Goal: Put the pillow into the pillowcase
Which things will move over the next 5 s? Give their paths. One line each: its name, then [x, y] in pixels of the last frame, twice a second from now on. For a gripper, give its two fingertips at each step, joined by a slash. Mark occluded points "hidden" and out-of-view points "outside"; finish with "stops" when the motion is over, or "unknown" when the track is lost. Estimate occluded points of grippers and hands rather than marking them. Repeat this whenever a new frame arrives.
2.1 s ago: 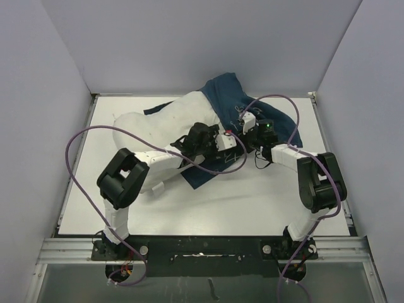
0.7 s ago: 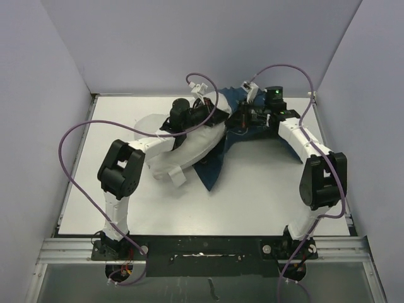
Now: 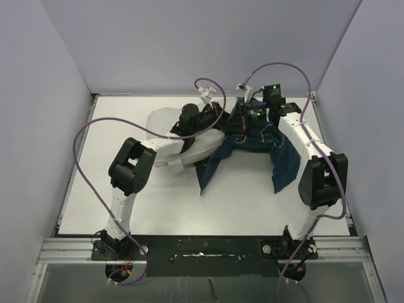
white pillow: [196, 133] [209, 142] [213, 141] [214, 135] [215, 128] [218, 128] [224, 142] [230, 155] [231, 156] [230, 147] [229, 139]
navy blue pillowcase: [256, 141] [270, 148] [273, 148] [271, 136] [270, 121] [270, 117] [277, 134] [284, 152] [286, 154] [287, 151] [292, 153]
robot's left gripper: [239, 120]/[240, 121] [243, 162]/[246, 166] [213, 126]/[217, 134] [199, 99]/[213, 103] [216, 110]/[216, 111] [224, 117]/[224, 118] [236, 133]/[236, 134] [234, 137]/[234, 138] [233, 134]/[234, 135] [230, 118]/[230, 119] [233, 139]/[233, 140]
robot's right gripper: [223, 129]/[223, 129] [242, 172]/[244, 166] [260, 126]/[268, 110] [235, 115]/[245, 109] [238, 100]/[239, 99] [246, 121]/[247, 118] [263, 111]/[273, 100] [264, 121]/[274, 113] [256, 113]/[266, 104] [257, 88]/[268, 79] [256, 112]/[267, 104]

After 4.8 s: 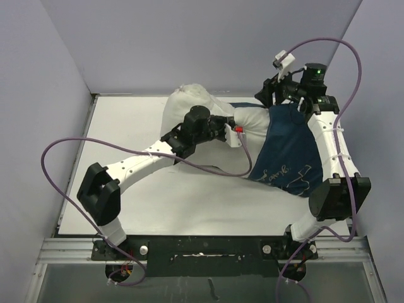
white pillow: [229, 134] [231, 149] [231, 153] [231, 153] [227, 149] [226, 145] [228, 140] [228, 137] [225, 134] [225, 134] [214, 139]
navy blue pillowcase: [291, 150] [294, 158] [295, 161] [295, 161] [295, 159] [294, 154] [290, 144] [285, 135] [278, 129] [281, 131] [267, 120]
robot's left gripper: [235, 119]/[235, 120] [237, 152]/[237, 153] [237, 153]/[237, 154] [231, 140]/[234, 154] [242, 111]/[243, 129] [247, 137]/[247, 141] [261, 131]/[262, 132] [263, 118]/[264, 119] [260, 120]/[260, 121] [260, 115]/[260, 115] [232, 108]/[233, 108]
robot's right gripper: [256, 95]/[267, 86] [266, 122]/[276, 114] [274, 125]/[282, 117] [273, 128]/[273, 127] [270, 124]/[270, 122] [268, 115]/[269, 114] [247, 102]/[248, 101] [249, 98]/[250, 98] [227, 94]/[228, 94] [230, 100]/[230, 100] [211, 101]/[212, 101]

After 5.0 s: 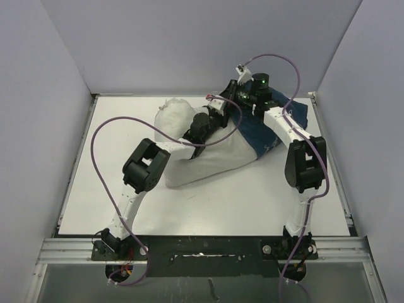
white pillow: [213, 139] [213, 142] [213, 143] [213, 145] [211, 146] [206, 147] [201, 148] [196, 150] [192, 154] [188, 156] [187, 156]
navy blue pillowcase: [266, 119] [269, 129] [275, 131] [279, 134] [278, 137] [272, 139] [265, 142] [261, 143] [258, 144] stops
robot's left gripper: [232, 109]/[233, 109] [228, 115]/[229, 115] [229, 116]/[230, 116] [230, 118]/[230, 119] [231, 115]/[231, 115] [215, 115]/[216, 115] [209, 118]/[211, 118] [202, 124]/[204, 124] [193, 123]/[195, 123] [188, 124]/[193, 123] [163, 102]/[175, 104]
robot's right gripper: [211, 102]/[212, 102] [218, 92]/[228, 82] [230, 116]/[245, 100] [241, 115]/[243, 113] [224, 111]/[225, 110] [218, 133]/[219, 132] [252, 105]/[264, 92] [272, 119]/[288, 113] [276, 140]/[284, 138] [287, 105]/[291, 105] [246, 132]/[250, 109]

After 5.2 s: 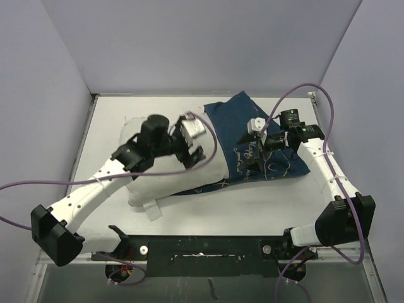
white pillow: [187, 156] [187, 155] [193, 145] [203, 144] [209, 149] [214, 152] [217, 152] [209, 157] [204, 154] [199, 146] [203, 157]
navy blue pillowcase: [256, 145] [256, 142] [260, 134] [262, 128] [262, 130] [282, 115] [282, 106] [245, 102] [245, 116] [252, 129] [260, 133]
robot's left gripper: [194, 136]/[204, 154] [191, 157]/[195, 173] [198, 127]/[199, 127] [217, 126]/[218, 126] [221, 133]/[222, 133] [224, 133]/[224, 133] [241, 123]/[242, 123] [211, 123]/[212, 123] [209, 123]/[210, 123] [205, 120]/[211, 123] [208, 108]/[212, 113]
robot's right gripper: [238, 166]/[237, 142] [240, 170]/[239, 146] [248, 172]/[248, 148] [239, 164]/[252, 153] [247, 143]/[263, 139] [244, 135]/[245, 135] [227, 120]/[227, 119] [207, 134]/[207, 132] [224, 145]/[224, 144] [241, 151]/[241, 150] [253, 165]/[253, 155]

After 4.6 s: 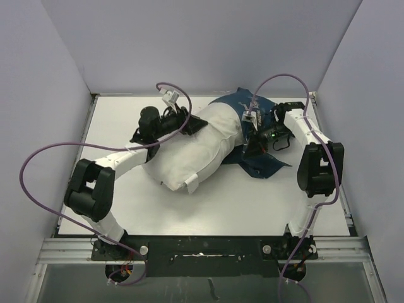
white pillow: [197, 144] [206, 161] [207, 167] [208, 170] [207, 172] [205, 169] [204, 166] [204, 165] [219, 174] [239, 179] [249, 178]
navy blue pillowcase: [254, 133] [263, 133] [266, 134] [266, 134] [265, 131] [264, 132] [262, 133] [262, 133] [268, 131] stops
robot's left gripper: [201, 119]/[207, 122] [214, 108]/[219, 113] [243, 135]/[246, 139] [244, 146]/[245, 147] [244, 143]/[244, 143] [243, 144]/[244, 144] [205, 120]/[214, 123] [180, 121]/[192, 123] [203, 151]/[204, 151] [229, 159]/[231, 160] [197, 133]/[206, 133]
robot's right gripper: [243, 159]/[243, 157] [261, 161]/[262, 149] [257, 142]/[262, 132] [262, 138]/[264, 136] [243, 141]/[244, 141] [249, 159]/[249, 159] [248, 158]/[249, 157] [248, 154]/[249, 154] [222, 123]/[222, 122] [243, 137]/[243, 135] [260, 137]/[262, 111]

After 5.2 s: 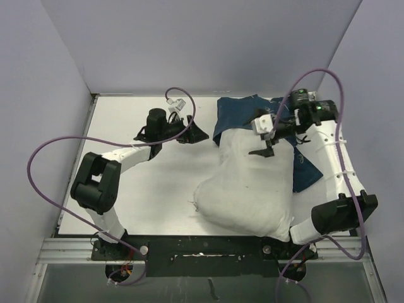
white pillow: [249, 178] [249, 179] [256, 174] [273, 160] [272, 165] [273, 163] [273, 161] [273, 158] [270, 138] [263, 134] [256, 141]
navy blue pillowcase: [268, 133] [267, 128] [260, 124] [240, 117] [226, 119] [223, 119] [223, 117] [225, 115] [204, 118] [191, 120] [191, 119]
robot's left gripper: [198, 135]/[208, 136] [213, 141]/[223, 141] [224, 140]/[224, 140] [222, 135]/[223, 135] [198, 160]/[210, 158] [208, 156]/[220, 151] [214, 153]/[219, 150] [220, 149]/[221, 149] [235, 132]/[235, 132] [221, 158]/[221, 158] [210, 156]/[210, 155]
robot's right gripper: [248, 152]/[242, 125] [237, 174]/[224, 156] [251, 154]/[250, 153] [268, 142]/[266, 134] [237, 162]/[236, 139] [232, 154]/[242, 135] [231, 152]/[242, 134] [236, 142]/[238, 139] [233, 107]/[235, 106] [221, 140]/[225, 135] [224, 144]/[226, 123]

